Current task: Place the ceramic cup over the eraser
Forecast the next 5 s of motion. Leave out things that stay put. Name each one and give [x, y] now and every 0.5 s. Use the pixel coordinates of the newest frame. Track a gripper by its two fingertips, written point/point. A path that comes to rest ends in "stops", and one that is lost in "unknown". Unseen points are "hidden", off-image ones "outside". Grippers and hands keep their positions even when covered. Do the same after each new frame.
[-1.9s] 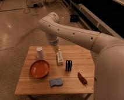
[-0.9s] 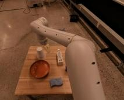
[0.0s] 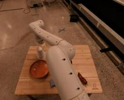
robot's right gripper: [44, 52]/[37, 45] [43, 53]/[37, 46] [42, 54]/[37, 49] [42, 54]/[38, 50] [42, 54]/[38, 50] [42, 53]/[38, 50] [42, 54]/[38, 50] [42, 53]/[38, 49] stops

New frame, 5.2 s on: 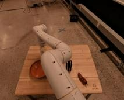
white ceramic cup: [43, 53] [44, 54] [43, 52] [43, 50] [44, 49] [46, 49] [48, 50] [49, 50] [51, 50] [52, 51] [54, 51]
robot's right gripper: [44, 53]/[41, 49] [43, 53]/[41, 51] [42, 49]/[41, 49] [41, 47]/[41, 47] [42, 47]/[41, 46] [44, 46]/[43, 46] [46, 48]/[46, 47] [47, 51]/[47, 50] [51, 51]/[47, 47] [55, 52]/[51, 48] [57, 52]/[53, 48]

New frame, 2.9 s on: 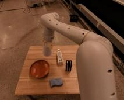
white ceramic cup: [47, 50] [49, 50] [51, 50] [52, 51] [54, 51] [55, 52] [57, 52] [58, 52] [60, 53] [62, 53] [63, 53]
robot's right gripper: [46, 47]/[45, 47] [47, 50]/[47, 50] [50, 50]/[46, 47] [55, 51]/[51, 48] [57, 52]/[53, 48] [57, 52]/[53, 48] [57, 53]/[54, 49] [57, 53]/[54, 49] [62, 54]/[59, 50] [62, 54]/[58, 49] [65, 54]/[61, 49]

